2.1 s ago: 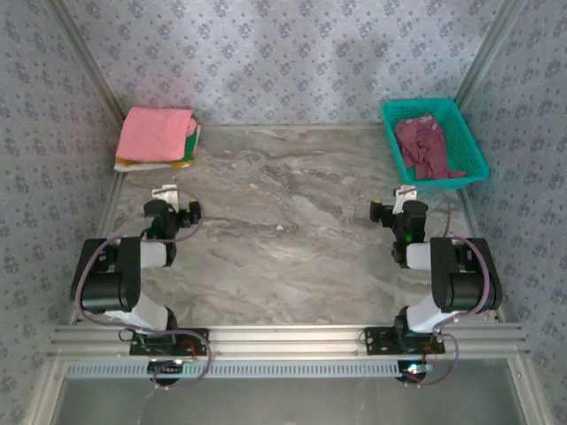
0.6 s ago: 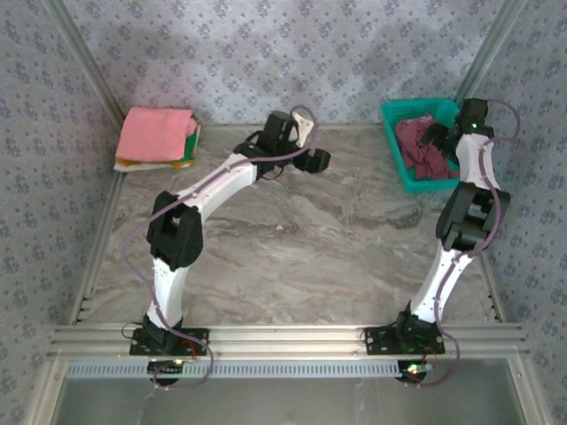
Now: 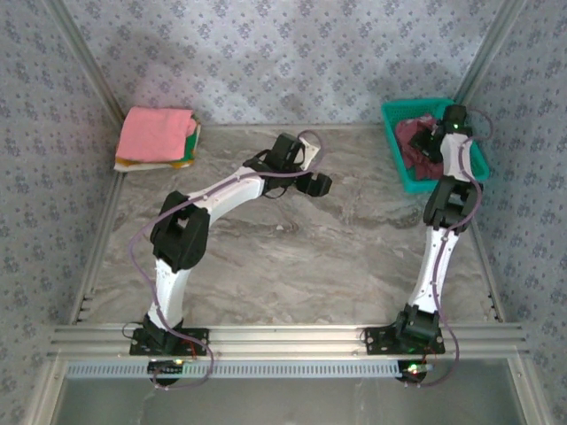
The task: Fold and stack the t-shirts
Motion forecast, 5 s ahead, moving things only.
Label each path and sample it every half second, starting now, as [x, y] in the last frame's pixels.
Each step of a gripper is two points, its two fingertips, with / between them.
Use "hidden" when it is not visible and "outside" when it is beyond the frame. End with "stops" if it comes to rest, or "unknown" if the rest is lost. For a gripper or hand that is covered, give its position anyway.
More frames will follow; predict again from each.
maroon t-shirt: [425, 148] [423, 146] [405, 116] [335, 151] [320, 200] [319, 201] [307, 200] [288, 199] [279, 205] [273, 212] [272, 212]
robot's left gripper: [306, 175]/[328, 185] [301, 171]/[324, 181] [255, 141]/[284, 148] [217, 156]/[247, 161] [257, 180]/[278, 189] [254, 204]/[262, 207] [231, 194]/[231, 194] [197, 195]/[198, 195] [170, 203]/[176, 202] [179, 186]/[200, 184] [228, 200]/[238, 200]
robot's right gripper: [413, 145]/[426, 154] [422, 135]/[422, 135] [418, 45]/[419, 45] [310, 107]/[338, 104] [332, 169]/[356, 175] [342, 226]/[369, 235] [332, 247]/[336, 248] [354, 228]/[355, 228] [391, 182]/[391, 182] [387, 188]/[388, 188] [379, 186]/[380, 186]

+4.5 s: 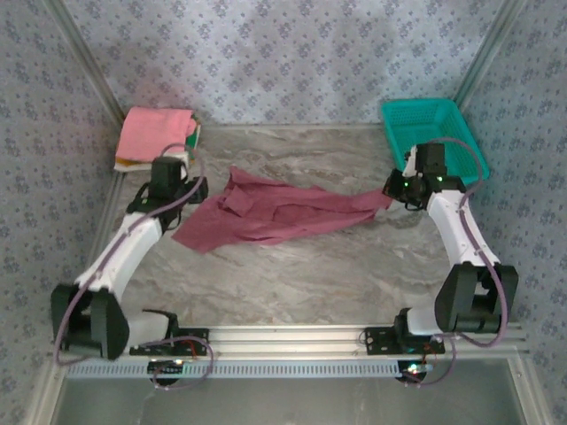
maroon t-shirt: [273, 212] [272, 212] [271, 212] [271, 212] [271, 212] [268, 209] [275, 197] [271, 201] [274, 210] [280, 219] [285, 228]
robot's left gripper: [180, 185]/[201, 183] [228, 200]/[238, 199] [234, 187]/[235, 187] [226, 195]/[236, 195] [233, 205]/[234, 205] [219, 186]/[219, 186] [194, 169]/[195, 169] [178, 182]/[178, 182] [196, 185]/[209, 181] [228, 181]/[241, 178] [246, 192]/[263, 187]
robot's right gripper: [387, 188]/[388, 188] [379, 186]/[379, 186] [376, 186]/[377, 186] [375, 186]/[376, 187] [374, 186]/[375, 186] [381, 182]/[382, 182] [390, 171]/[390, 172] [396, 176]/[397, 176] [388, 170]/[389, 170] [378, 181]/[379, 181] [376, 179]/[377, 179]

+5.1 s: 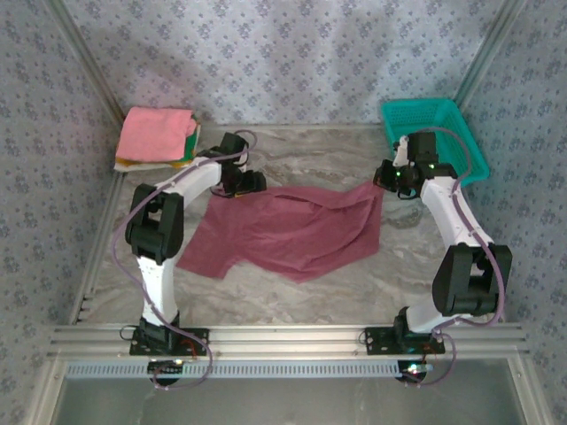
maroon t-shirt: [286, 230] [286, 230] [286, 230] [286, 230] [286, 230] [286, 230] [286, 230] [286, 230] [286, 230] [269, 229] [253, 227]
robot's left gripper: [244, 194]/[262, 189] [244, 196]/[258, 193] [251, 196]/[251, 196] [246, 194]/[258, 193] [256, 204]/[259, 204] [253, 198]/[266, 200] [252, 205]/[261, 208] [256, 204]/[257, 204] [250, 194]/[250, 194] [208, 190]/[208, 190] [213, 135]/[213, 135]
robot's right gripper: [376, 179]/[377, 179] [376, 179]/[376, 179] [375, 179]/[376, 179] [375, 179]/[376, 179] [374, 180]/[375, 180] [374, 181]/[374, 181] [373, 182]/[373, 182] [372, 182]/[373, 182] [375, 183]/[375, 183] [390, 190]/[391, 190] [384, 158]/[385, 159]

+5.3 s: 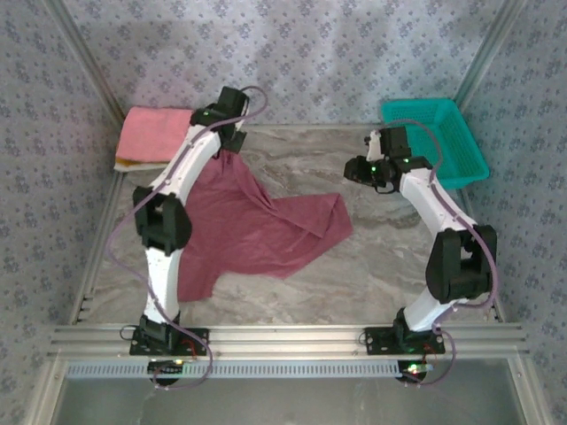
maroon t-shirt: [243, 227] [243, 224] [243, 223] [243, 222] [245, 220] [253, 211] [262, 203] [268, 198] stops
robot's left gripper: [225, 140]/[225, 140] [222, 120]/[245, 133] [191, 117]/[222, 122] [194, 222]/[218, 219] [190, 238]/[211, 233] [188, 235]/[210, 230] [186, 217]/[209, 212] [185, 213]/[210, 208] [265, 201]/[287, 212] [325, 219]/[343, 237] [334, 221]/[334, 222]
robot's right gripper: [346, 172]/[354, 175] [323, 211]/[334, 214] [306, 225]/[322, 216] [307, 238]/[319, 225] [321, 226]/[321, 226] [327, 188]/[328, 187] [352, 127]/[353, 127] [352, 111]/[378, 109] [370, 183]/[393, 192] [393, 176]/[414, 188] [395, 178]/[414, 191]

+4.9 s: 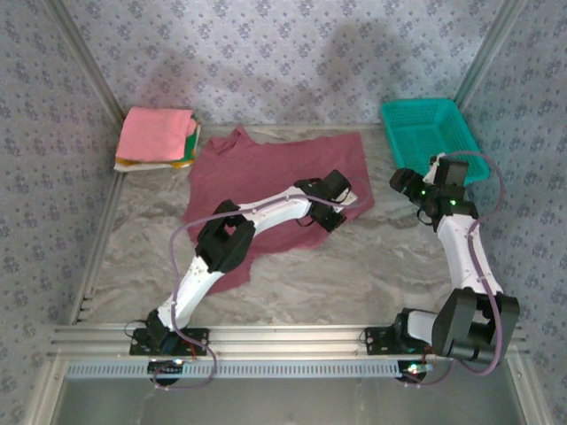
maroon t-shirt: [268, 199] [262, 195] [261, 195] [261, 195] [261, 195] [262, 195] [266, 197] [272, 202] [278, 206] stops
robot's left gripper: [333, 223]/[334, 223] [312, 185]/[312, 185] [304, 184]/[312, 186] [253, 185]/[267, 187] [243, 228]/[258, 230] [234, 268]/[249, 269] [234, 265]/[244, 266] [226, 265]/[235, 266] [214, 260]/[226, 261] [216, 263]/[229, 264] [218, 260]/[231, 261]
robot's right gripper: [396, 178]/[416, 191] [359, 192]/[378, 201] [330, 195]/[344, 204] [314, 205]/[323, 212] [311, 203]/[317, 208] [318, 199]/[318, 199] [356, 212]/[357, 212] [378, 214]/[388, 222] [371, 254]/[387, 266] [364, 247]/[372, 255] [369, 248]/[379, 257]

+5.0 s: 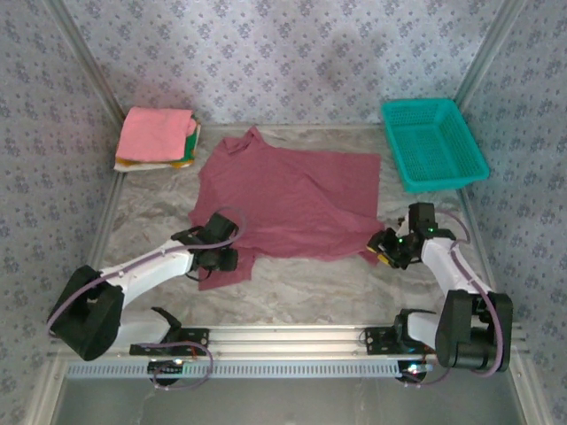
robot's left gripper: [218, 260]/[231, 261] [216, 257]/[229, 257] [216, 256]/[229, 257] [217, 257]/[230, 258] [217, 253]/[230, 254] [212, 249]/[224, 250] [199, 259]/[222, 256] [187, 287]/[204, 275] [195, 289]/[207, 279] [198, 287]/[198, 287] [207, 257]/[207, 257]
robot's right gripper: [369, 247]/[379, 257] [370, 264]/[376, 270] [368, 257]/[375, 264] [370, 247]/[374, 252] [374, 244]/[374, 244] [380, 234]/[381, 234] [392, 244]/[399, 250] [375, 241]/[383, 246] [373, 235]/[381, 240] [371, 236]/[380, 241] [383, 249]/[392, 260]

